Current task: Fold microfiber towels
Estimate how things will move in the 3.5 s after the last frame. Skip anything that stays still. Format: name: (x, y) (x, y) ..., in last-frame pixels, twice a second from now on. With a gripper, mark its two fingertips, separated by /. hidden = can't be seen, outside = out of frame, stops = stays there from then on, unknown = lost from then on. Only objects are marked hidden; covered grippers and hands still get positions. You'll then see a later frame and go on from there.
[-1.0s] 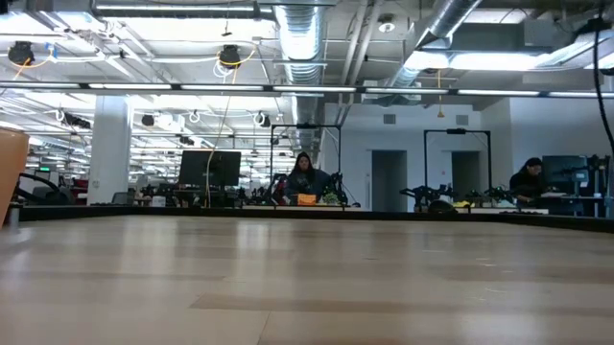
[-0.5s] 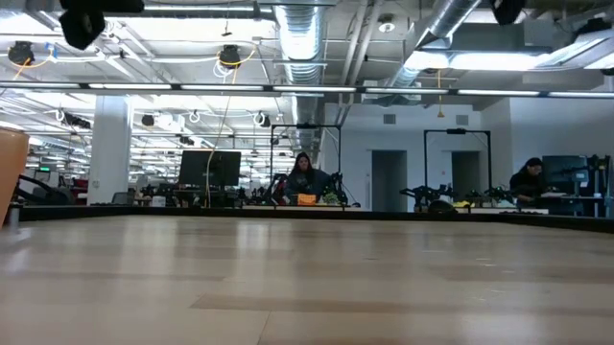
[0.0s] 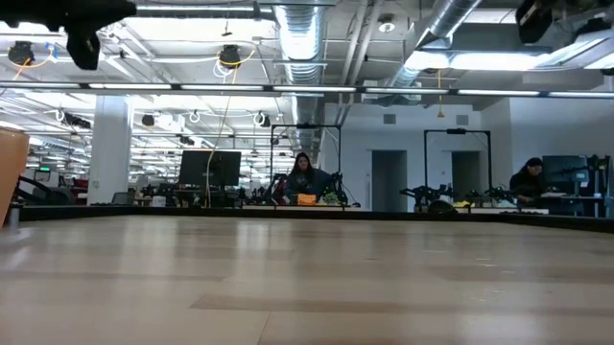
robot's left gripper: (140, 7)/(140, 7) (143, 33)/(143, 33) (147, 83)/(147, 83) (150, 94)/(150, 94) stops
robot's right gripper: outside (509, 8)/(508, 9) (485, 69)/(484, 71) (480, 86)/(478, 89) stops

